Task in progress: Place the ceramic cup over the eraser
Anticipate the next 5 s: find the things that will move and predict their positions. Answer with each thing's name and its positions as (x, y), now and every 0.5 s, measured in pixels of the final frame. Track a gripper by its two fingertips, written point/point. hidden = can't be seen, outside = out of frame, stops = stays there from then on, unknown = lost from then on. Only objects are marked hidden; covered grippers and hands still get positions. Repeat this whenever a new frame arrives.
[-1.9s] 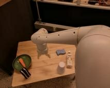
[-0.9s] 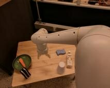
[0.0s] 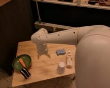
white cup: (61, 68) (61, 68) (61, 68) (61, 68) (61, 68) (61, 68) (61, 68) (61, 68) (61, 68) (60, 68) (55, 64)
robot's right gripper: (39, 58)/(49, 57) (41, 56)/(52, 55) (52, 56)/(64, 56) (62, 59)/(73, 60) (57, 58)/(67, 59) (55, 60)/(65, 61) (57, 63)/(67, 63) (56, 64)/(66, 65) (56, 64)/(66, 65) (59, 65)/(61, 65) (56, 61)/(57, 61)

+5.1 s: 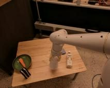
white cup: (54, 63) (43, 54) (26, 52) (22, 58) (22, 64) (22, 67) (22, 67) (23, 67) (24, 68) (26, 70) (27, 70)
robot's right gripper: (55, 60)/(56, 60) (44, 51)/(44, 51) (25, 48)/(26, 48) (20, 52)/(21, 52) (21, 61)/(22, 60) (19, 64)/(20, 63) (19, 63)/(20, 62) (20, 63)/(21, 62) (21, 64)/(22, 63) (20, 69)/(27, 63) (18, 70)/(31, 61)

